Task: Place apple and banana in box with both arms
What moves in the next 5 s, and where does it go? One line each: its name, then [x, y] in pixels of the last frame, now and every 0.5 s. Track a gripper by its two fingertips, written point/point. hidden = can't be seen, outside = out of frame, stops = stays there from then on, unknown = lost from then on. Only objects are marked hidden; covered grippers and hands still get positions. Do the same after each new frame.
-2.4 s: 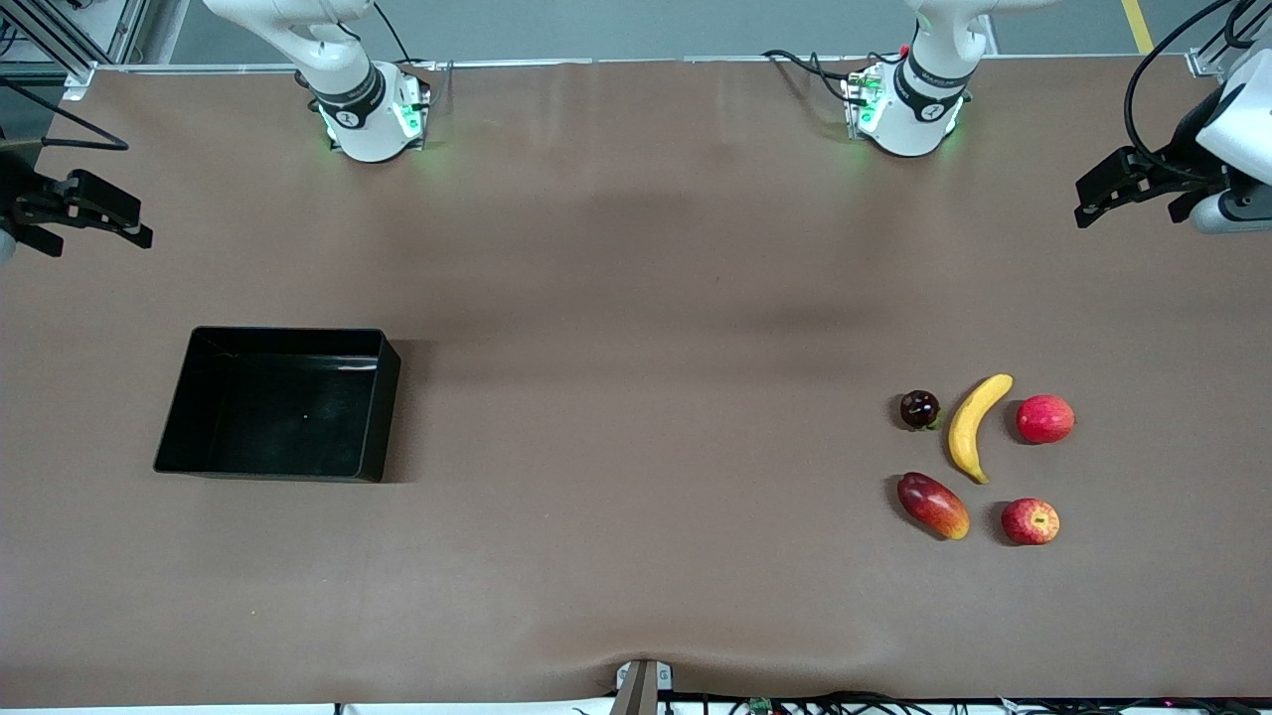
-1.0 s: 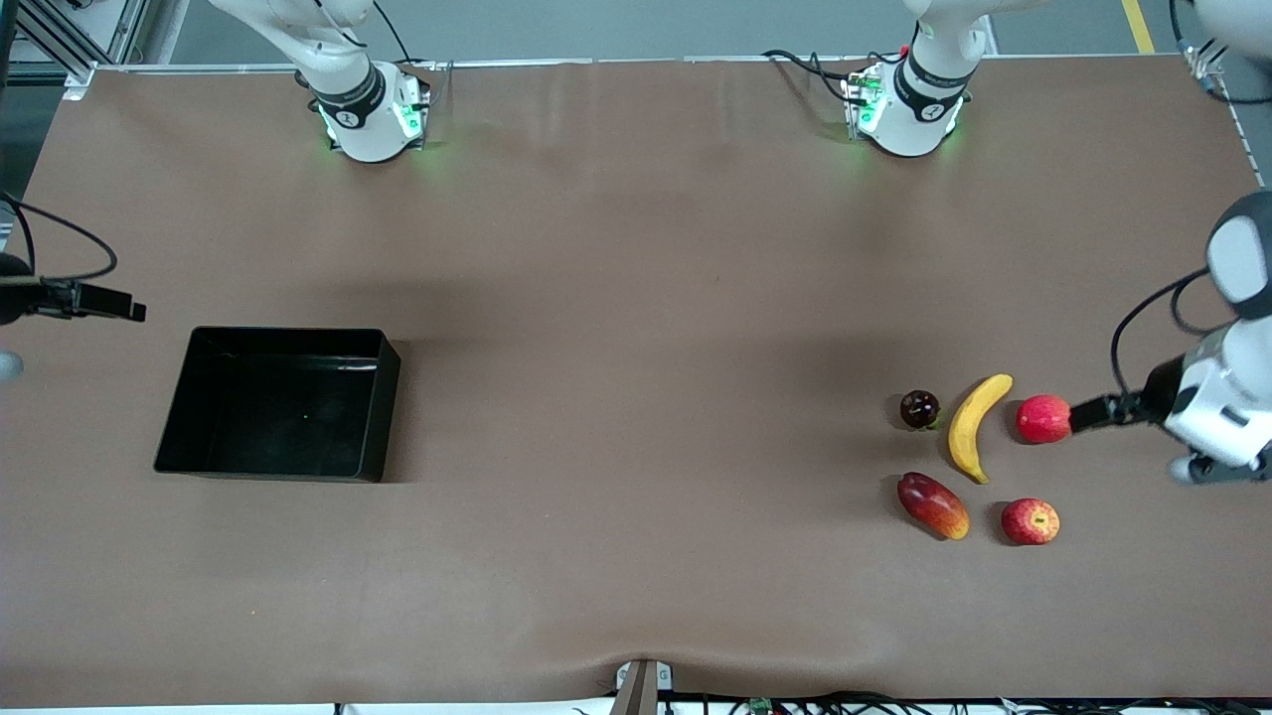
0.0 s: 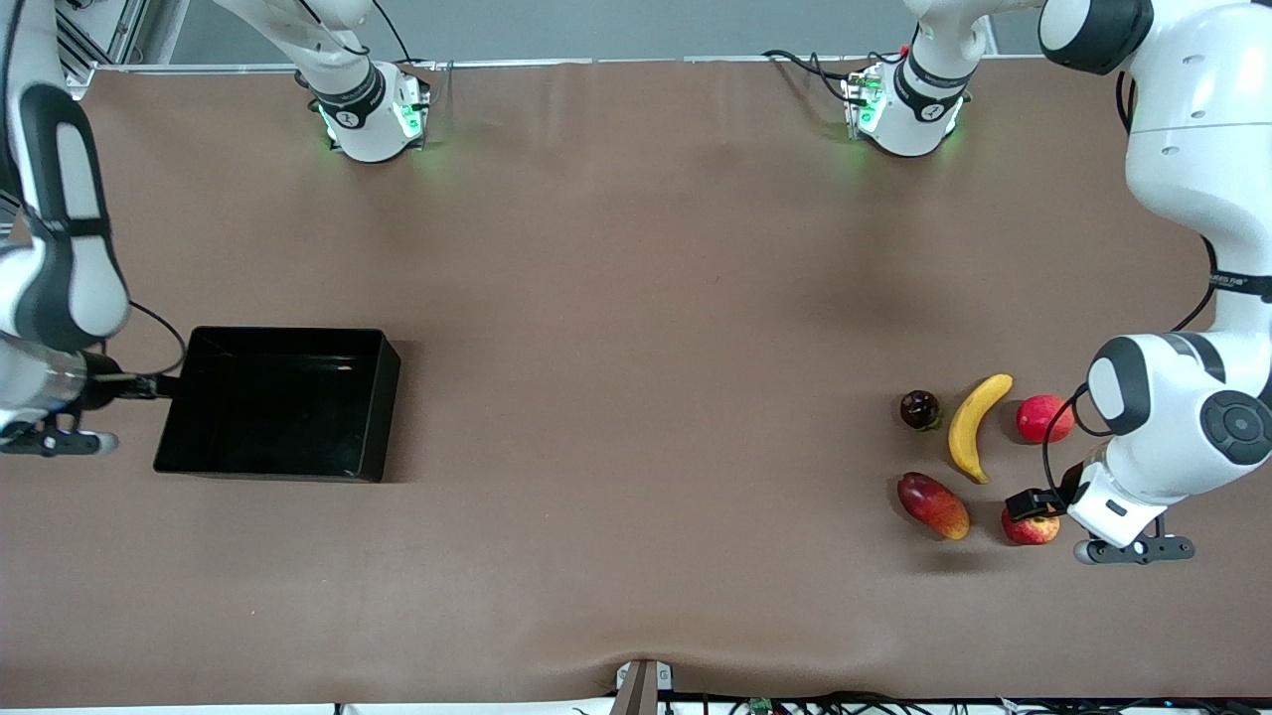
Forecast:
black box: [278, 403] [278, 403] [287, 387] [311, 379] [403, 378] [520, 371] [611, 371] [632, 371] [653, 371] stops
red-yellow apple: [1030, 522] [1030, 522] [1030, 522] [1037, 524] [1065, 500] [1077, 426] [1042, 365] [926, 337] [811, 309] hidden hidden
robot's left gripper: [1015, 519]/[1073, 515] [1012, 529]/[1066, 520] [1010, 528]/[1056, 521] [1019, 531]/[1059, 527] [1048, 506]/[1095, 502] [1054, 432]/[1107, 429] [1026, 361]/[1076, 358] [918, 316]/[965, 308] [789, 309]/[833, 299] [712, 309]/[754, 308] [696, 341]/[736, 343]
robot's right gripper: [134, 393]/[190, 393] [162, 398]/[199, 395] [188, 395]/[191, 394] [212, 381]/[215, 381] [303, 371]/[306, 371] [411, 362]/[414, 362] [525, 352]/[529, 353] [557, 356]/[560, 356] [521, 354]/[553, 356] [396, 369]/[459, 372] [225, 368]/[297, 377]

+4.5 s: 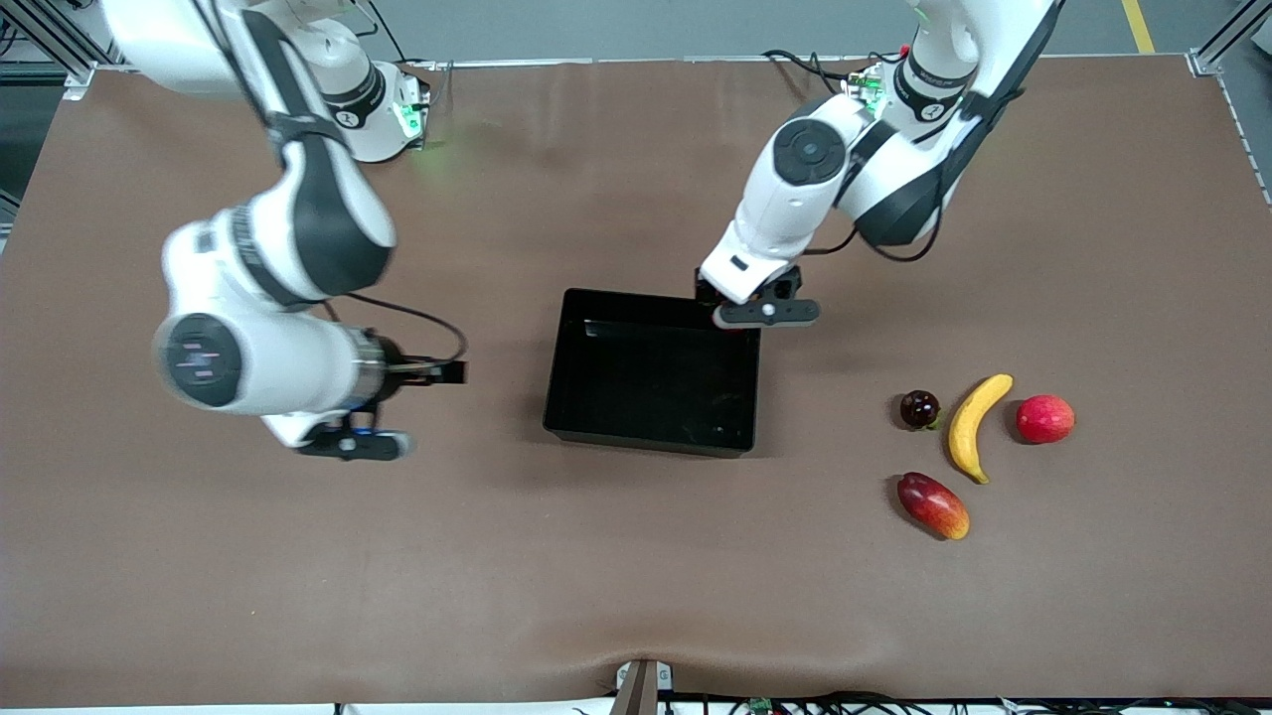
robot's left gripper: [711, 309]/[753, 308] [695, 341]/[735, 344] [683, 350]/[722, 351] [677, 347]/[713, 346] [672, 345]/[711, 342] [677, 358]/[732, 351] [766, 385]/[829, 378] [911, 387]/[977, 398] [990, 381]/[1047, 410] [981, 391]/[1031, 426] [959, 394]/[1003, 428]
robot's right gripper: [394, 369]/[456, 372] [221, 367]/[293, 376] [102, 272]/[184, 283] [81, 246]/[157, 253] [81, 245]/[158, 249] [67, 245]/[146, 250] [63, 244]/[142, 250] [65, 245]/[143, 250] [71, 269]/[150, 273] [93, 279]/[172, 280] [91, 278]/[171, 279]

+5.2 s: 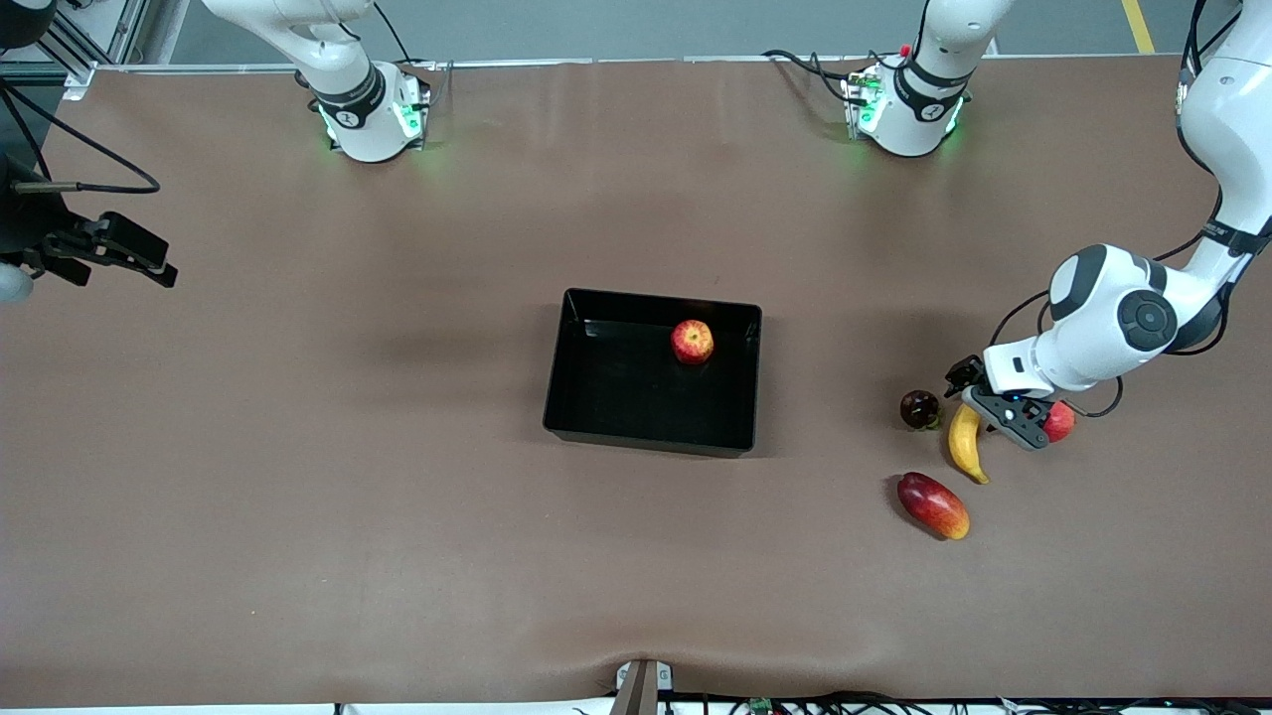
yellow banana: [974, 425] [969, 425] [972, 422] [976, 418] [936, 408] [869, 394] [773, 382] [684, 378] [640, 372] [618, 368] [619, 371]
robot's left gripper: [951, 395]/[990, 426] [960, 408]/[975, 421] [962, 410]/[979, 423] [970, 401]/[988, 415] [943, 387]/[964, 399] [863, 377]/[885, 386] [747, 362]/[770, 369] [653, 360]/[674, 366] [609, 356]/[629, 361] [595, 359]/[615, 364] [598, 364]/[617, 369]
robot's right gripper: [90, 278]/[170, 279] [89, 278]/[169, 280] [89, 278]/[169, 279] [87, 278]/[167, 280] [86, 282]/[165, 284] [85, 287]/[164, 290] [64, 288]/[146, 292] stops

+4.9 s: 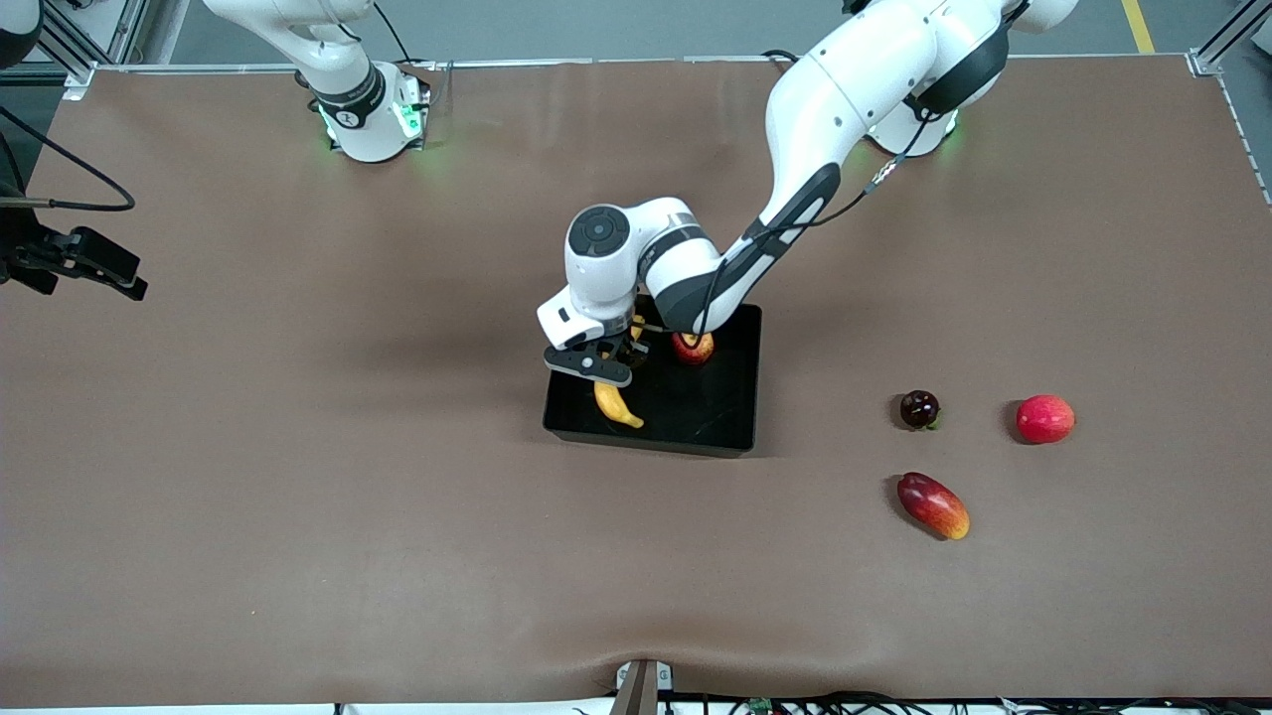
robot's left gripper: [597, 363]/[616, 368] [601, 364]/[619, 369] [589, 369]/[635, 380] [661, 376]/[725, 377] [823, 372]/[900, 359] [933, 352]/[1018, 335] [989, 311]/[1077, 294] [1063, 267]/[1152, 256] [1094, 230]/[1181, 220] [1085, 220]/[1171, 213] [1076, 217]/[1164, 215]

